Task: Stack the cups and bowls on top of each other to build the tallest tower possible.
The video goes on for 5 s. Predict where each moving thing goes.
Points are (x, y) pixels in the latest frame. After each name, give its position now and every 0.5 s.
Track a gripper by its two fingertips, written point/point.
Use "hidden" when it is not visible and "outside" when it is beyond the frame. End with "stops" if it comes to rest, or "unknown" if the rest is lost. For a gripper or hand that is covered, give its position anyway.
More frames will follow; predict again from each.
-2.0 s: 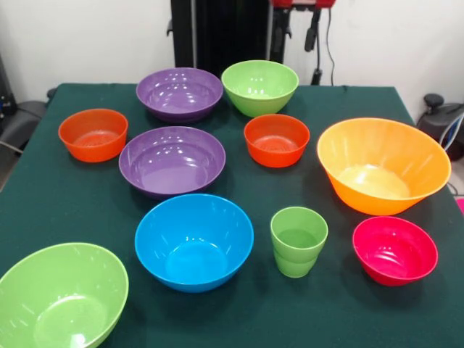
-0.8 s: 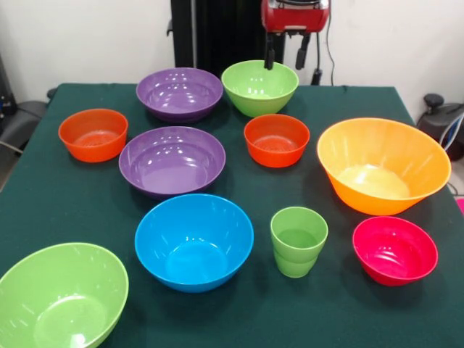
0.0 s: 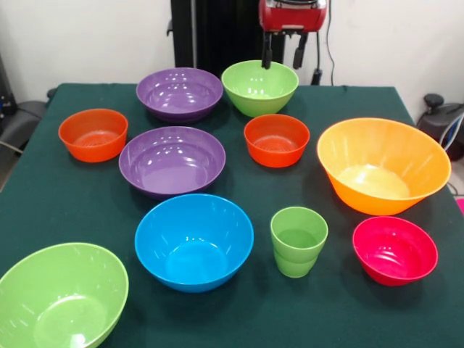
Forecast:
gripper: (296, 68)/(274, 67) (296, 67)/(274, 67) (294, 65)/(272, 65) (290, 64)/(267, 64) (280, 66)/(258, 66) (276, 68)/(255, 68) stops

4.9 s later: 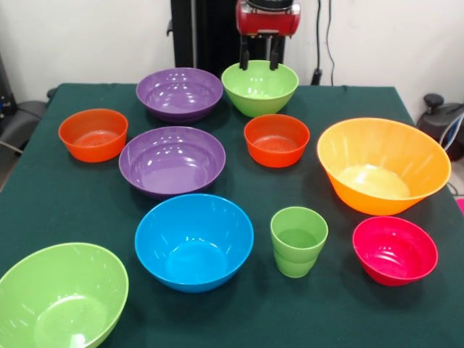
gripper: (273, 69)/(251, 69) (275, 68)/(253, 68) (276, 68)/(253, 68) (277, 68)/(254, 68) (278, 69)/(256, 69) (282, 70)/(259, 70) (281, 70)/(258, 70) (280, 70)/(258, 70) (281, 70)/(258, 70) (278, 77)/(255, 77) (259, 99)/(237, 100)

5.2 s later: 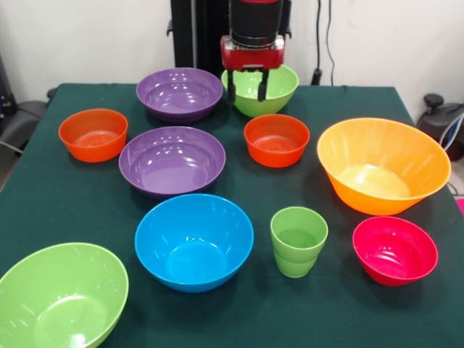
gripper: (261, 100)/(239, 101) (286, 103)/(264, 105) (298, 97)/(275, 100) (311, 83)/(288, 87) (319, 78)/(296, 81) (319, 76)/(296, 79) (319, 76)/(296, 79) (317, 76)/(294, 79) (320, 78)/(298, 82) stops

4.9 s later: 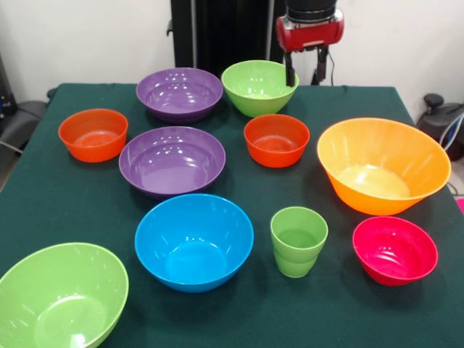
gripper: (321, 80)/(298, 84) (321, 80)/(299, 84) (322, 80)/(299, 85) (320, 80)/(298, 84) (308, 83)/(286, 86) (306, 83)/(284, 86) (301, 81)/(279, 84) (299, 71)/(277, 73) (292, 69)/(270, 70) stops

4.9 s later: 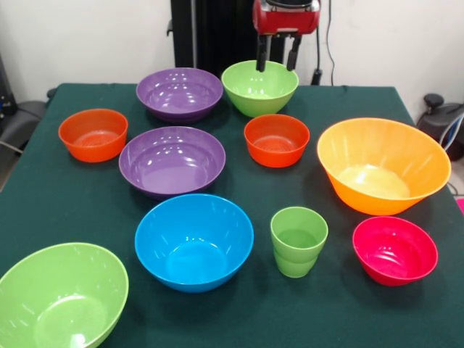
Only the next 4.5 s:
gripper: (290, 70)/(268, 70) (290, 70)/(268, 70) (290, 70)/(268, 70) (284, 72)/(262, 73) (283, 74)/(258, 74) (301, 84)/(273, 84) (309, 99)/(279, 99) (297, 124)/(268, 123) (289, 139)/(260, 137) (292, 145)/(261, 142)

